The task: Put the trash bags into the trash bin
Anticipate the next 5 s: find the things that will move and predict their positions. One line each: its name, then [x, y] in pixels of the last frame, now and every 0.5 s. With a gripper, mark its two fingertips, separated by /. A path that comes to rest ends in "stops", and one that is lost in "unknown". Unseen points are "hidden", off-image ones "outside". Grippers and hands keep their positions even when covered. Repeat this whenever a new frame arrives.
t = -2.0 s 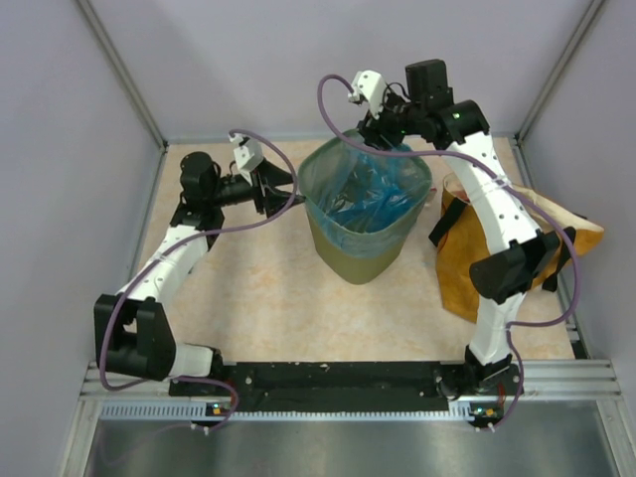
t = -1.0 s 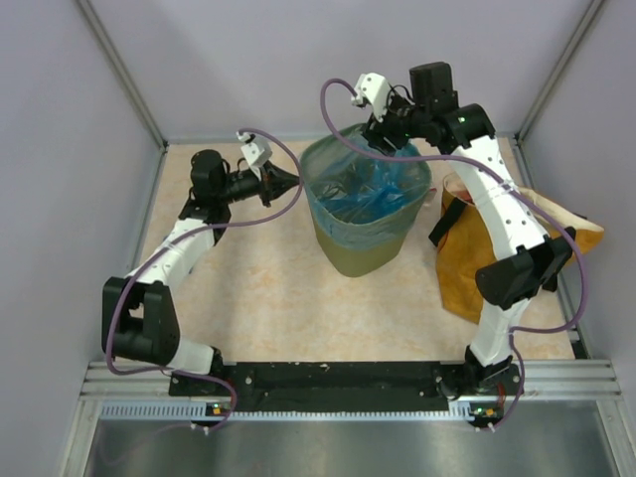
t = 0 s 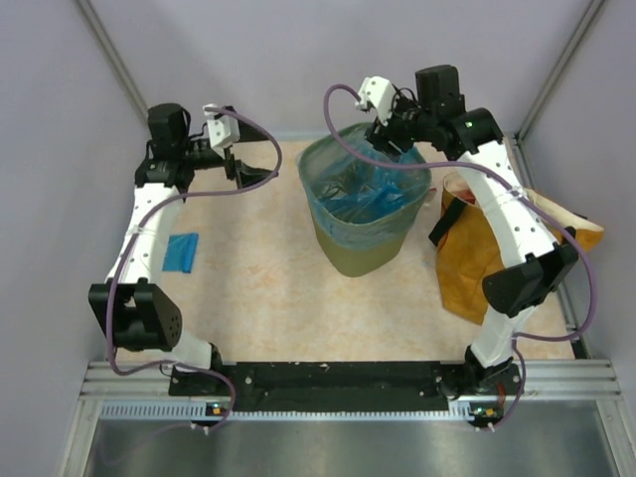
robot's left gripper: [272, 139]/[279, 173] [291, 141]/[292, 169] [299, 138]/[298, 164] [302, 146]/[301, 169] [305, 165]/[305, 172] [310, 160]/[310, 160] [308, 163]/[308, 163] [308, 175]/[308, 175] [310, 185]/[310, 185] [313, 192]/[313, 192] [314, 203]/[314, 203]
robot's right gripper: [376, 146]/[387, 121] [379, 148]/[392, 123] [383, 150]/[395, 124] [385, 154]/[397, 129] [385, 155]/[398, 129] [387, 158]/[399, 133] [387, 158]/[399, 132] [385, 158]/[398, 133] [385, 164]/[398, 138] [387, 161]/[401, 136] [394, 158]/[410, 135]

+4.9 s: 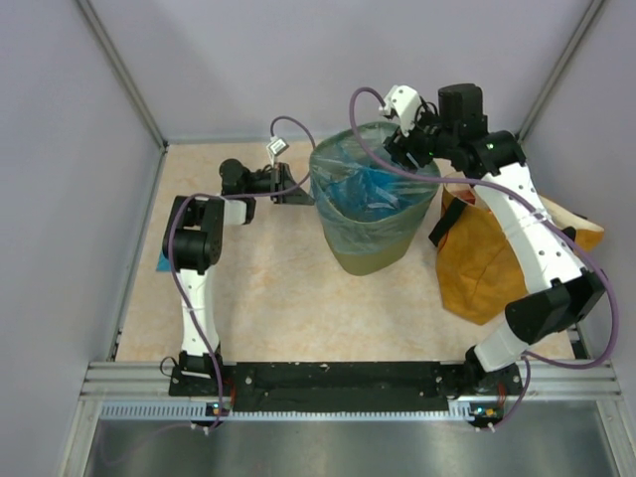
robot's left gripper: [314, 201]/[314, 201] [317, 210]/[317, 210] [319, 215]/[319, 215] [321, 218]/[321, 218] [321, 218]/[321, 218] [321, 219]/[321, 219] [322, 219]/[322, 219] [315, 219]/[315, 219] [291, 188]/[291, 188] [293, 139]/[293, 139] [353, 124]/[342, 149]
robot's right gripper: [394, 158]/[410, 134] [410, 153]/[430, 133] [413, 158]/[432, 140] [391, 168]/[405, 147] [379, 179]/[387, 165] [396, 192]/[402, 179] [401, 201]/[407, 185] [402, 199]/[409, 180] [399, 185]/[410, 162] [398, 159]/[416, 135] [411, 151]/[433, 129]

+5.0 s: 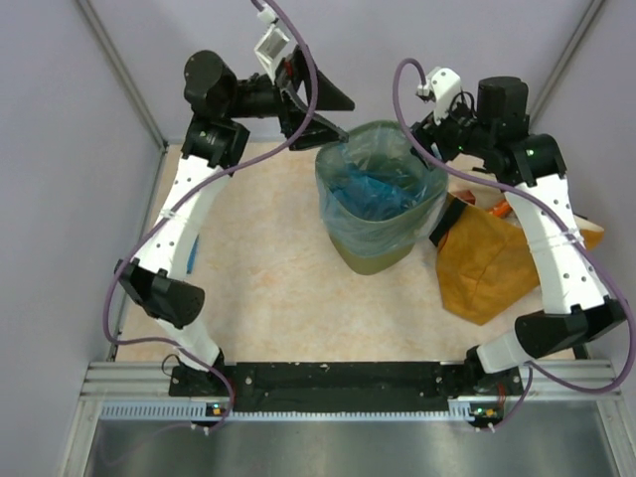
robot's left gripper: [353, 105]/[347, 134] [370, 135]/[384, 167] [359, 174]/[369, 206] [358, 187]/[367, 218] [361, 196]/[369, 226] [359, 209]/[365, 237] [361, 214]/[365, 242] [362, 217]/[365, 244] [358, 222]/[359, 250] [357, 219]/[355, 248] [357, 218]/[352, 246]
robot's right gripper: [412, 149]/[435, 126] [435, 139]/[464, 118] [440, 160]/[468, 145] [450, 160]/[480, 148] [457, 167]/[486, 156] [454, 175]/[482, 164] [458, 179]/[486, 169] [457, 182]/[485, 172] [456, 184]/[484, 174] stops

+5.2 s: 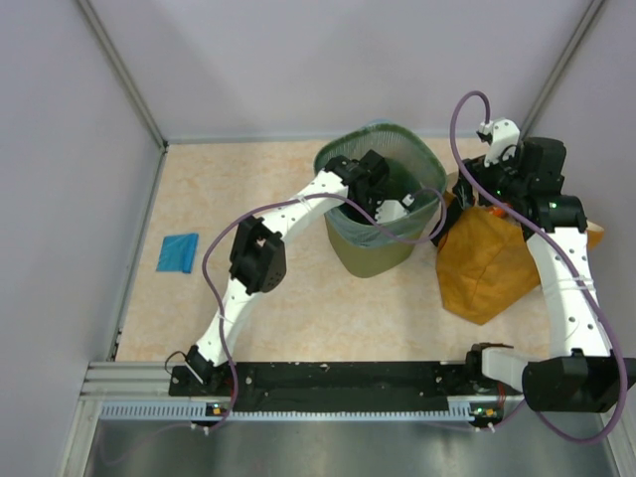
robot's left gripper: [358, 216]/[353, 245] [361, 198]/[358, 230] [366, 181]/[366, 217] [369, 168]/[372, 205] [363, 193]/[360, 227] [365, 184]/[371, 217] [364, 185]/[377, 216] [364, 178]/[376, 210] [357, 207]/[364, 237] [358, 212]/[365, 241] [367, 178]/[378, 211]
robot's right gripper: [455, 188]/[483, 178] [456, 189]/[484, 179] [454, 189]/[482, 179] [454, 189]/[481, 178] [442, 176]/[465, 158] [431, 202]/[449, 178] [423, 219]/[437, 193] [425, 219]/[440, 193] [429, 217]/[446, 191] stops

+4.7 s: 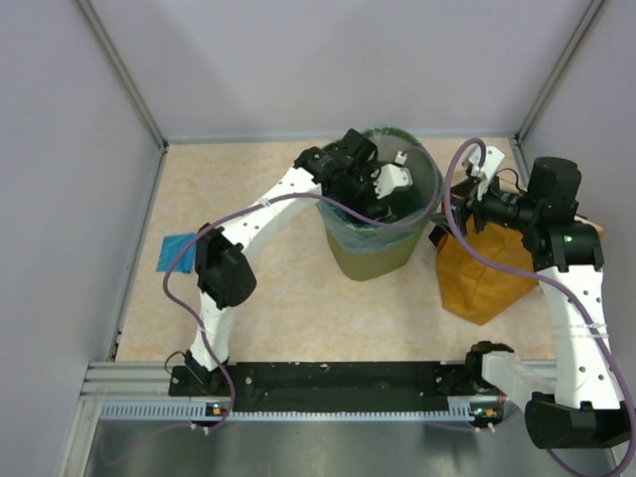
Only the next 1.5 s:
robot's left gripper: [362, 199]/[371, 230] [364, 164]/[379, 199] [258, 117]/[294, 140] [235, 151]/[271, 165]
robot's right gripper: [431, 215]/[449, 190] [434, 210]/[455, 187] [460, 174]/[503, 159] [481, 159]/[529, 150]

